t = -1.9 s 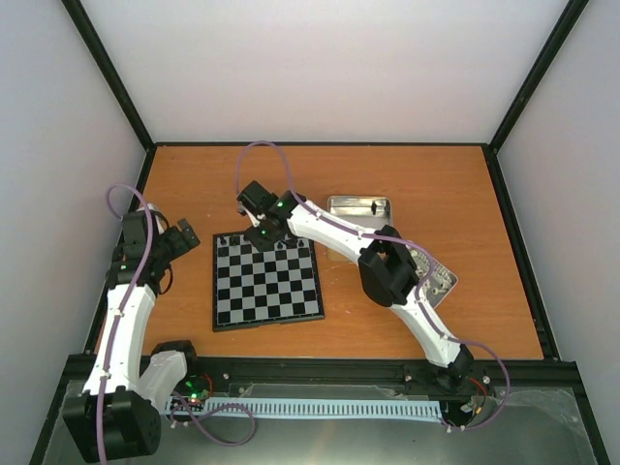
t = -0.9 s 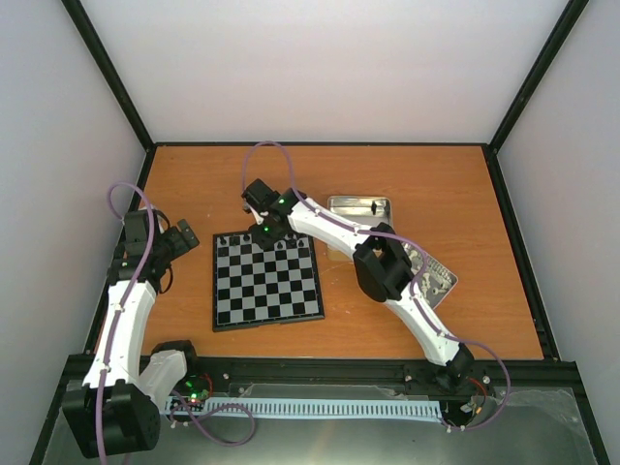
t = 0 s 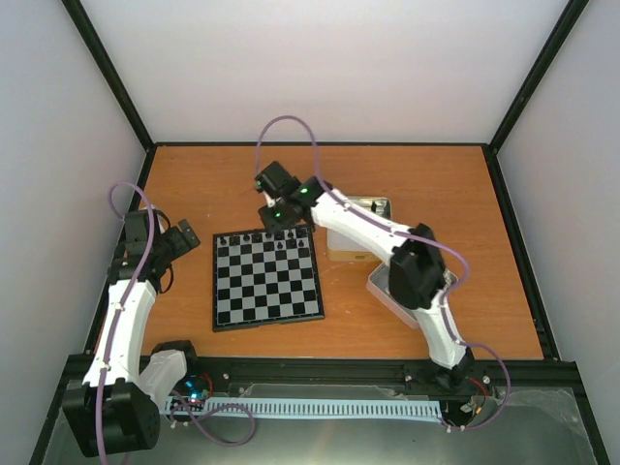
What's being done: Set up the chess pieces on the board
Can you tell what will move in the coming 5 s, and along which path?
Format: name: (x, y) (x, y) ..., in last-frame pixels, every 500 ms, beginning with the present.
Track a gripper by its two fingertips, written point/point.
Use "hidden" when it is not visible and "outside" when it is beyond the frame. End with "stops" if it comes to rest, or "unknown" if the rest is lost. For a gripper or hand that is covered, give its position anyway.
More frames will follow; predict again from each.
black pawn: (374, 206) hidden hidden hidden hidden hidden hidden hidden (305, 284) stops
black pawn: hidden (384, 245) (384, 245) (384, 245) (379, 238) (380, 229) hidden hidden hidden hidden hidden
left gripper: (185, 220)/(199, 242) (187, 221)/(200, 243) (189, 221)/(201, 244) (190, 222)/(202, 244) (192, 219)/(204, 239) (199, 207)/(218, 212) (205, 211)/(228, 215) (206, 218)/(228, 222) (206, 222)/(227, 227) (207, 222)/(225, 229) (210, 223)/(219, 238)
right gripper: (271, 231)/(283, 227) (360, 215)/(373, 215) (365, 211)/(378, 212) (368, 210)/(377, 211) (367, 210)/(373, 211) (356, 213)/(361, 216) (326, 235)/(330, 238) (303, 271)/(308, 273) (302, 283)/(308, 284) (298, 267)/(314, 269) (308, 269)/(321, 272)

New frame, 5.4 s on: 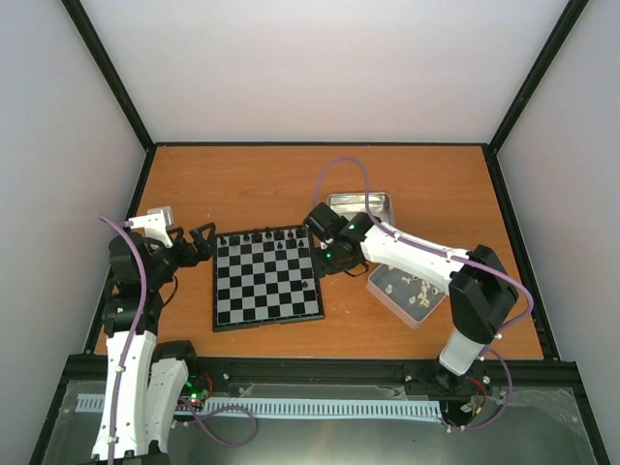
black pawn: (305, 284) hidden hidden hidden hidden hidden hidden hidden (257, 247) stops
left gripper: (212, 225)/(213, 246) (211, 224)/(211, 247) (211, 224)/(210, 247) (211, 223)/(210, 247) (210, 223)/(210, 247) (209, 223)/(209, 247) (209, 223)/(209, 247) (210, 222)/(210, 246) (208, 212)/(214, 230) (201, 188)/(221, 194) (201, 171)/(221, 178)
right gripper: (317, 271)/(327, 275) (304, 281)/(316, 282) (301, 285)/(308, 283) (293, 280)/(299, 279) (264, 258)/(270, 257) (254, 250)/(260, 249) (253, 250)/(260, 248) (272, 240)/(284, 238) (335, 224)/(348, 225) (368, 228)/(382, 229) (369, 229)/(382, 229)

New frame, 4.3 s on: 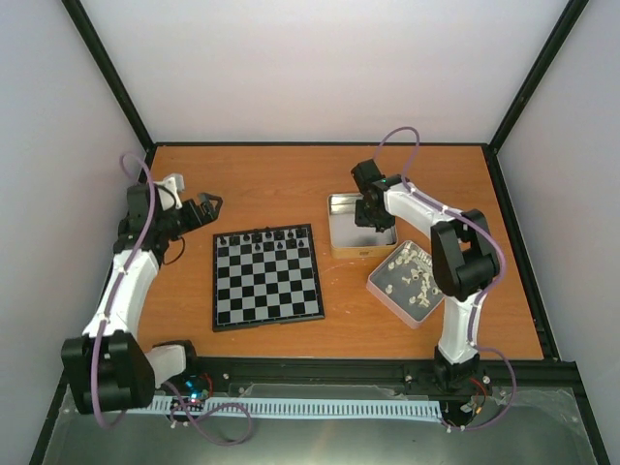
left gripper: (201, 194)/(221, 200) (201, 177)/(221, 183) (201, 159)/(222, 167) (204, 156)/(225, 164) (204, 156)/(226, 164) (205, 158)/(227, 166) (205, 159)/(227, 167) (205, 161)/(227, 168) (205, 163)/(228, 171) (207, 165)/(229, 174) (232, 189)/(255, 196)
right gripper: (368, 228)/(382, 229) (369, 229)/(382, 229) (370, 230)/(383, 230) (372, 232)/(383, 231) (373, 233)/(383, 233) (369, 225)/(383, 227) (371, 232)/(382, 232) (371, 233)/(381, 233) (372, 233)/(380, 233) (372, 233)/(377, 233) (355, 214)/(359, 217)

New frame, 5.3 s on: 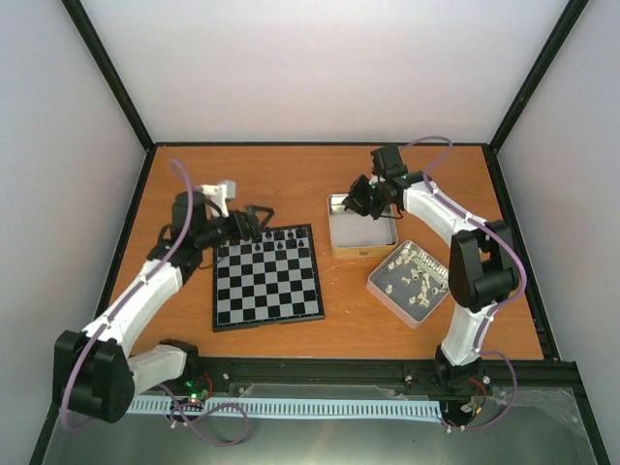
black pawn: hidden (324, 221) (309, 235) (300, 242) (298, 247) (297, 250) (296, 250) (295, 250) hidden hidden hidden
left gripper: (250, 206)/(273, 211) (280, 237)/(294, 240) (287, 244)/(297, 249) (292, 247)/(301, 253) (294, 248)/(301, 254) (294, 250)/(298, 254) (294, 250)/(298, 253) (294, 249)/(297, 253) (285, 251)/(287, 255) (248, 260)/(251, 263) (239, 252)/(243, 253)
right gripper: (343, 201)/(346, 206) (323, 219)/(326, 224) (309, 232)/(310, 237) (300, 239)/(301, 244) (298, 243)/(299, 248) (297, 246)/(298, 251) (296, 245)/(297, 251) (296, 243)/(300, 255) (301, 240)/(310, 261) (320, 236)/(333, 252) (334, 231)/(344, 246)

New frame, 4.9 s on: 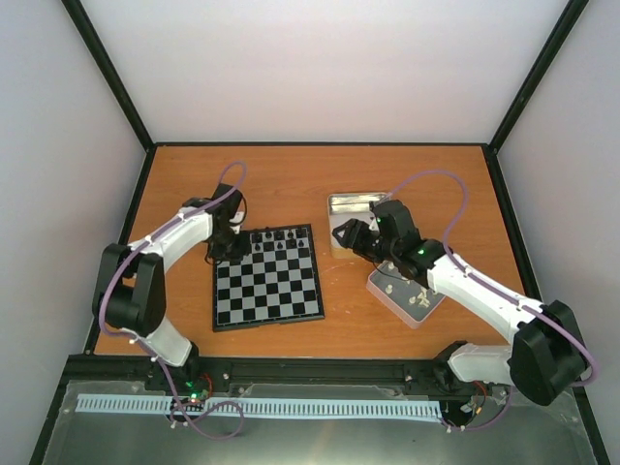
gold metal tin: (362, 226) (362, 226) (362, 226) (362, 226) (362, 226) (362, 226) (362, 226) (363, 231) (363, 246) stops
pink tin of white pieces: (412, 284) (412, 284) (412, 284) (412, 284) (412, 284) (412, 284) (412, 284) (414, 286) (422, 294) stops
left gripper: (238, 254)/(242, 255) (242, 248)/(247, 248) (241, 248)/(248, 248) (238, 244)/(248, 243) (237, 224)/(246, 228) (240, 190)/(245, 207) (224, 166)/(231, 186) (221, 161)/(230, 182) (219, 156)/(229, 177) (213, 155)/(223, 176) (210, 151)/(221, 173)
right gripper: (332, 232)/(343, 246) (339, 231)/(348, 246) (340, 231)/(349, 246) (341, 231)/(349, 247) (344, 232)/(353, 244) (348, 231)/(360, 236) (347, 238)/(367, 239) (352, 248)/(375, 248) (361, 260)/(385, 258) (363, 240)/(387, 238) (349, 224)/(376, 221)

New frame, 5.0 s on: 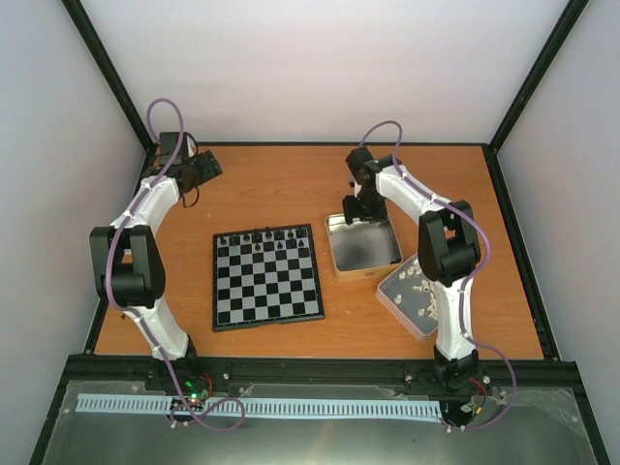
gold metal tin: (363, 246) (363, 246) (366, 244) (368, 238) (377, 245) (375, 243) stops
left gripper: (210, 151)/(221, 172) (204, 158)/(215, 180) (203, 163)/(214, 184) (204, 163)/(215, 184) (203, 168)/(216, 185) (200, 182)/(214, 191) (199, 194)/(215, 198) (202, 195)/(219, 201) (203, 191)/(220, 197) stops
right gripper: (349, 224)/(376, 221) (323, 227)/(349, 223) (326, 230)/(338, 227) (333, 240)/(340, 239) (345, 250)/(353, 254) (349, 240)/(362, 243) (362, 234)/(377, 235) (381, 237)/(393, 236) (388, 239)/(399, 240) stops

